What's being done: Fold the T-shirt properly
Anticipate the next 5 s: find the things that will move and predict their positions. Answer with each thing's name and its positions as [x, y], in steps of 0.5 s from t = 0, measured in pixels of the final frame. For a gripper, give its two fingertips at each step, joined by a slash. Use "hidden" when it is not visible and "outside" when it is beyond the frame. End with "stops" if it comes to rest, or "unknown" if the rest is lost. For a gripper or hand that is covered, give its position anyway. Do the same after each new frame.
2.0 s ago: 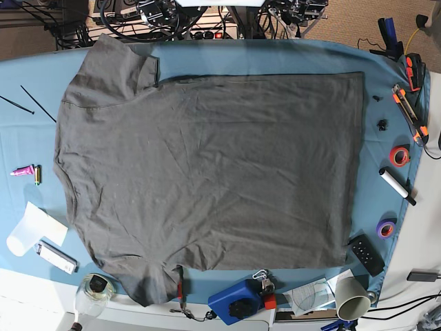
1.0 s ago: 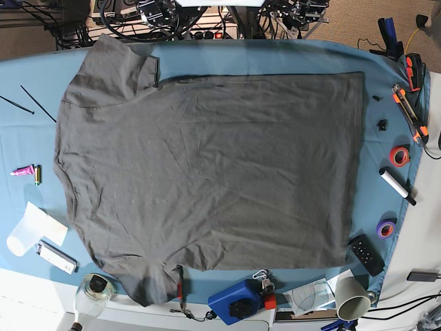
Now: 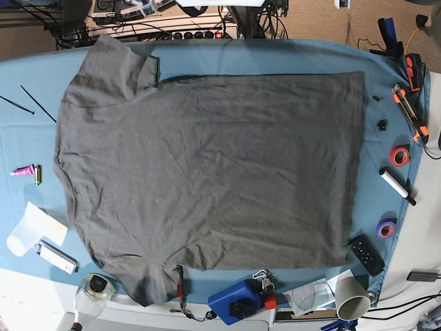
robot's left gripper: outside outside outside [351, 10]/[350, 10] [358, 28]/[343, 26] [360, 37]/[344, 34] [360, 39]/[344, 36] [360, 42]/[345, 39] [360, 45]/[345, 42] [359, 57]/[344, 54] [352, 81]/[331, 79]
robot's right gripper: outside outside [92, 27]/[92, 27] [92, 36]/[92, 36] [93, 36]/[76, 41] [92, 59]/[74, 60] [74, 58]/[64, 56] [85, 61]/[78, 57] [103, 69]/[96, 66] [105, 57]/[98, 55] [105, 57]/[98, 55]

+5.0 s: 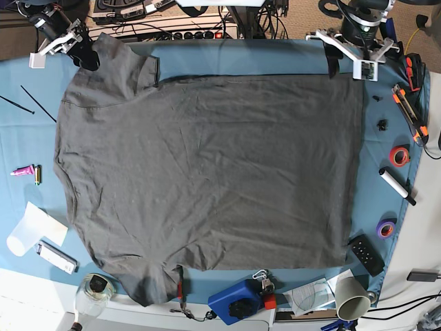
robot's left gripper: [352, 81]/[331, 79] [357, 86]/[338, 91] [374, 87]/[359, 94] [358, 86]/[345, 93] [355, 89]/[349, 93] [350, 94]/[350, 94] [359, 85]/[359, 86] [354, 86]/[353, 86] [378, 93]/[363, 99] [359, 91]/[348, 97] [339, 89]/[339, 89]
robot's right gripper: [105, 57]/[98, 55] [104, 57]/[97, 55] [104, 57]/[97, 55] [104, 57]/[98, 54] [104, 57]/[97, 55] [102, 57]/[102, 57] [98, 51]/[97, 51] stops

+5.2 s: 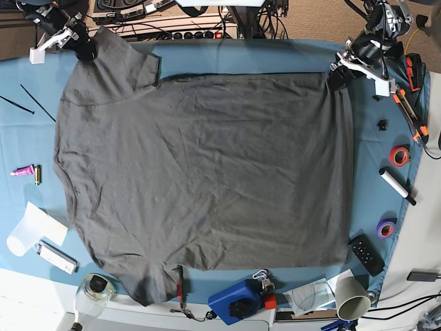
grey T-shirt: [200, 170] [207, 161] [213, 156] [213, 157] [213, 163] [214, 170] [214, 162] [214, 154] [213, 155] [213, 163] [212, 171]
robot's left gripper: [337, 88]/[336, 88] [360, 78]/[359, 79] [378, 80]/[377, 81] [363, 88]/[362, 88] [377, 103]/[376, 103] [371, 109]/[370, 109] [378, 97]/[377, 97] [371, 78]/[369, 78] [373, 78]/[371, 78] [376, 92]/[375, 92] [369, 110]/[368, 110]
robot's right gripper: [96, 52]/[96, 52] [82, 56]/[81, 56] [73, 62]/[73, 61] [71, 71]/[71, 71] [88, 89]/[87, 89] [91, 100]/[90, 100] [75, 78]/[74, 78] [77, 55]/[76, 55] [60, 65]/[59, 65] [72, 89]/[72, 89] [80, 109]/[80, 109]

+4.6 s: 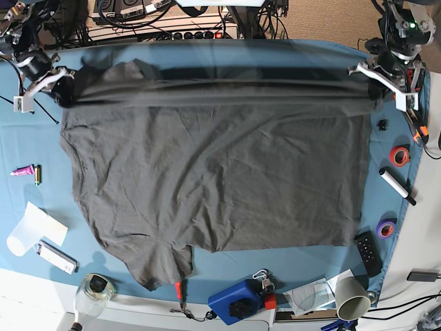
grey T-shirt: [213, 165] [212, 172] [212, 177] [212, 180] [212, 184] [212, 188] stops
robot's left gripper: [377, 100]/[376, 100] [363, 113]/[361, 113] [367, 130]/[365, 130] [361, 149]/[359, 150] [358, 164]/[357, 164] [363, 169]/[361, 170] [357, 173]/[356, 173] [355, 183]/[353, 183] [367, 190]/[354, 192] [367, 169]/[354, 170] [364, 158]/[348, 160]
robot's right gripper: [71, 95]/[71, 95] [80, 112]/[80, 112] [73, 126]/[73, 126] [75, 141]/[75, 141] [76, 154]/[76, 154] [82, 166]/[81, 166] [82, 171]/[82, 171] [81, 179]/[81, 179] [83, 189]/[74, 187] [50, 187]/[43, 183] [46, 156]/[40, 152]

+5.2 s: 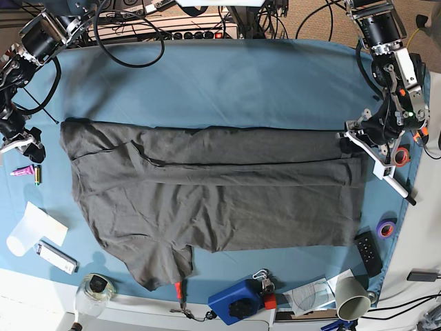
grey T-shirt: [212, 190] [212, 190] [212, 190] [212, 190] [212, 190] [211, 187] [211, 177] [208, 150] [208, 137] [208, 134] [208, 132]
robot's left gripper: [358, 150]/[342, 151] [358, 151]/[342, 153] [357, 151]/[342, 153] [354, 151]/[344, 152] [352, 149]/[351, 149] [352, 147]/[350, 147] [352, 130]/[351, 130] [365, 109]/[364, 109] [370, 95]/[369, 95] [371, 88]/[370, 88] [381, 94]/[370, 93]
robot's right gripper: [46, 155]/[39, 151] [47, 148]/[40, 143] [72, 139]/[67, 135] [76, 136]/[75, 135] [72, 135]/[71, 134] [68, 129]/[67, 128] [62, 124]/[61, 124] [54, 95]/[53, 95] [51, 78]/[50, 78] [51, 77]/[50, 77] [53, 83]/[47, 81]

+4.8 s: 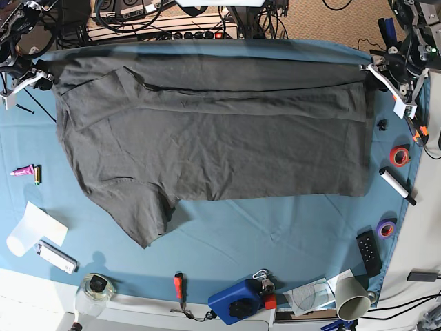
robot's left gripper: [377, 91]/[368, 90] [390, 109]/[379, 107] [386, 125]/[374, 124] [386, 122]/[374, 120] [385, 122]/[374, 120] [384, 125]/[372, 123] [381, 125]/[369, 123] stops
robot's right gripper: [53, 80]/[49, 78] [36, 97]/[30, 95] [26, 158]/[19, 156] [63, 192]/[56, 190] [83, 180]/[77, 178] [96, 177]/[96, 177] [85, 161]/[84, 161] [98, 141]/[98, 141] [92, 144]/[92, 144] [71, 167]/[63, 169] [67, 198]/[60, 195]

